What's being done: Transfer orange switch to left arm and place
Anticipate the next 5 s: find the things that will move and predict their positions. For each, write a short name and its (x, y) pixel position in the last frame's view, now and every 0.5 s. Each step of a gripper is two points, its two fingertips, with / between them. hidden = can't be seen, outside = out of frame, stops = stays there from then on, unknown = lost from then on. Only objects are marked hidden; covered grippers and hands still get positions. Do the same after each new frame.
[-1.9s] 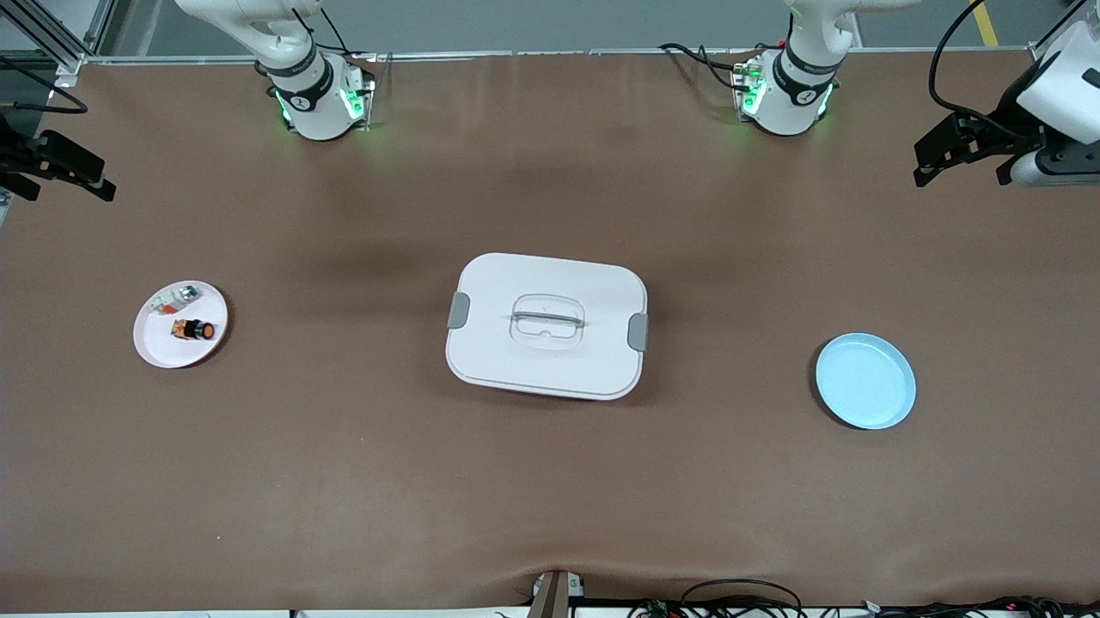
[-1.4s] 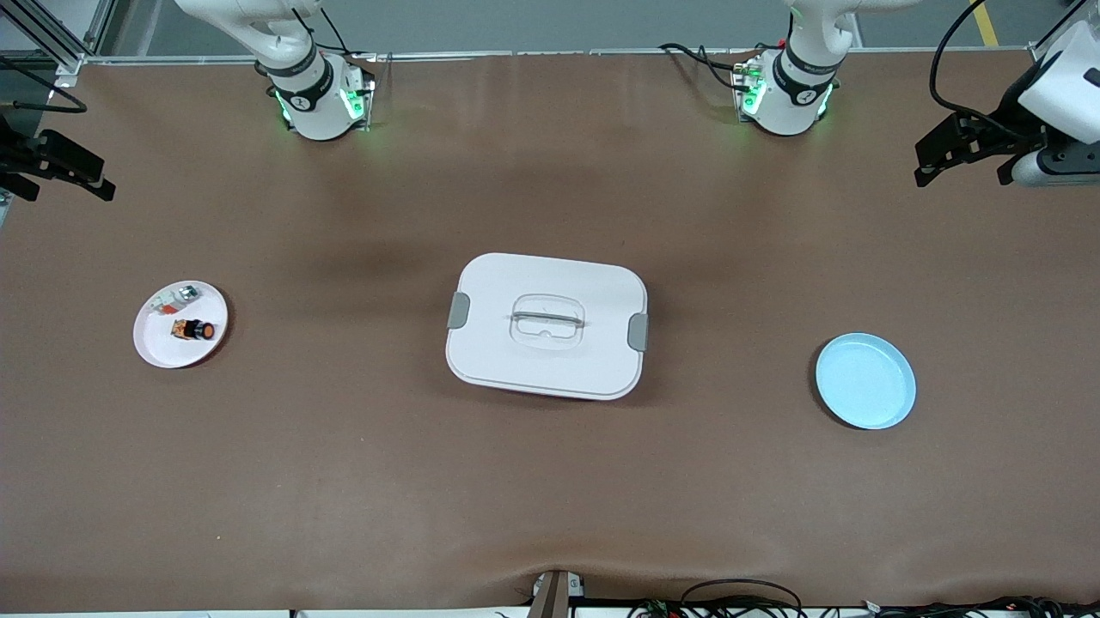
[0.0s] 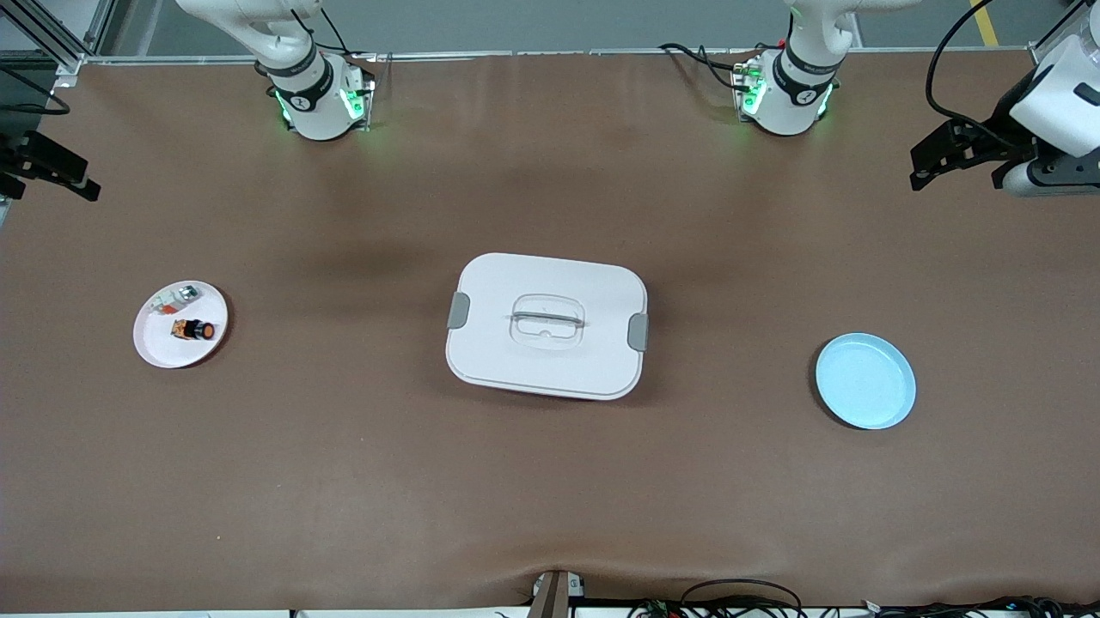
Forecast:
orange and black switch: (192, 330) (192, 330) (192, 330) (192, 330) (192, 330) (192, 330) (192, 330) (192, 330) (196, 318) (215, 305) (290, 285)
robot's left gripper: (916, 184)/(990, 182) (914, 184)/(989, 182) (914, 184)/(988, 182) (911, 186)/(985, 184) (909, 188)/(983, 186) (907, 191)/(981, 189) (905, 194)/(978, 193) (903, 200)/(975, 199) (903, 201)/(976, 199) (903, 201)/(976, 199) (834, 195)/(902, 206)
robot's right gripper: (26, 193)/(96, 195) (30, 207)/(97, 210) (52, 247)/(113, 252) (77, 290)/(130, 292) (115, 321)/(160, 322) (150, 336)/(192, 336) (163, 337)/(204, 336) (170, 332)/(207, 332) (180, 325)/(210, 325) (194, 298)/(223, 305) (276, 280)/(302, 301)

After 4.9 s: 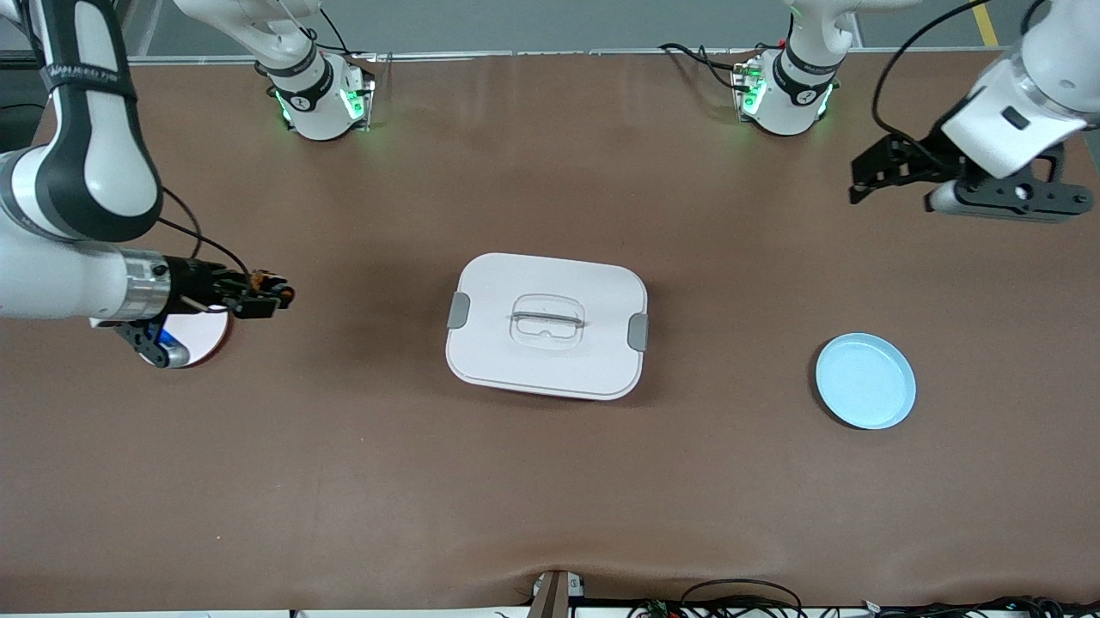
orange and black switch: (272, 288) (359, 270) (420, 271) (487, 277) (538, 286) (557, 290) (564, 292) (581, 297) (631, 312) (682, 326) (722, 338)
robot's left gripper: (856, 198)/(925, 204) (761, 180)/(823, 204) (655, 191)/(709, 225) (582, 229)/(619, 255) (544, 256)/(577, 276) (549, 272)/(578, 291) (553, 286)/(577, 303) (553, 289)/(568, 299) (579, 308)/(595, 321) (661, 329)/(680, 342) (743, 323)/(757, 340)
robot's right gripper: (256, 282)/(283, 300) (346, 261)/(370, 291) (415, 261)/(431, 299) (482, 269)/(493, 312) (542, 283)/(549, 328) (556, 274)/(561, 321) (569, 272)/(572, 320) (572, 275)/(574, 323) (557, 268)/(562, 331) (400, 288)/(431, 337) (260, 288)/(312, 313)

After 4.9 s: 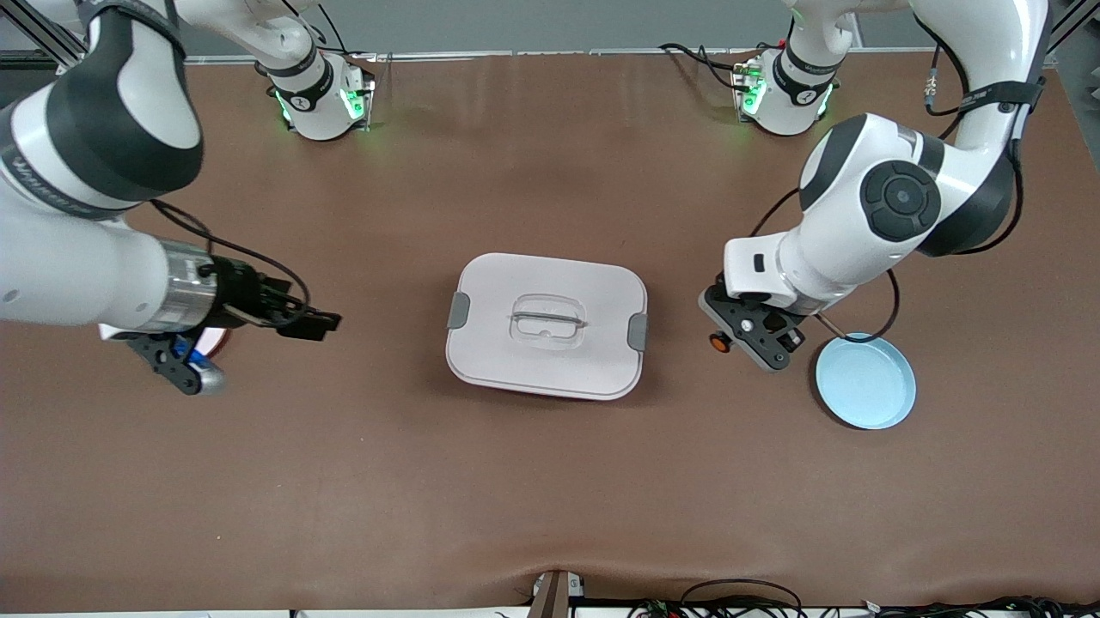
orange and black switch: (722, 338) hidden hidden hidden (864, 379) stops
robot's left gripper: (726, 322)/(742, 338) (785, 324)/(796, 342) (836, 338)/(841, 357) (860, 362)/(862, 379) (870, 372)/(871, 389) (866, 375)/(867, 391) (873, 370)/(876, 400) (878, 368)/(897, 414) (899, 357)/(943, 402) (949, 339)/(1012, 373) (935, 322)/(1006, 334)
robot's right gripper: (286, 289)/(333, 320) (194, 295)/(258, 302) (149, 279)/(214, 280) (127, 278)/(189, 278) (106, 277)/(170, 277) (76, 258)/(143, 265) (74, 236)/(140, 256) (59, 239)/(128, 253) (56, 244)/(126, 253) (36, 231)/(109, 242) (40, 213)/(110, 223)

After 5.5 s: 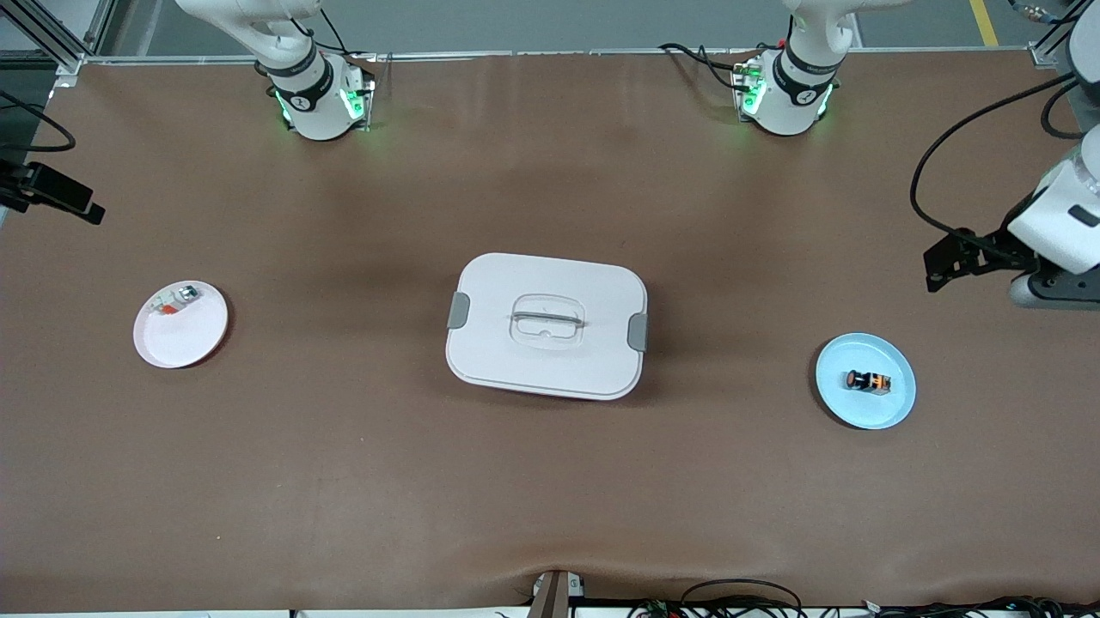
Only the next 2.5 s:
robot's left gripper: (932, 285)/(1010, 288) (948, 227)/(1026, 228) (944, 209)/(1023, 211) (945, 207)/(1024, 208) (940, 204)/(1018, 206) (932, 203)/(1008, 207)

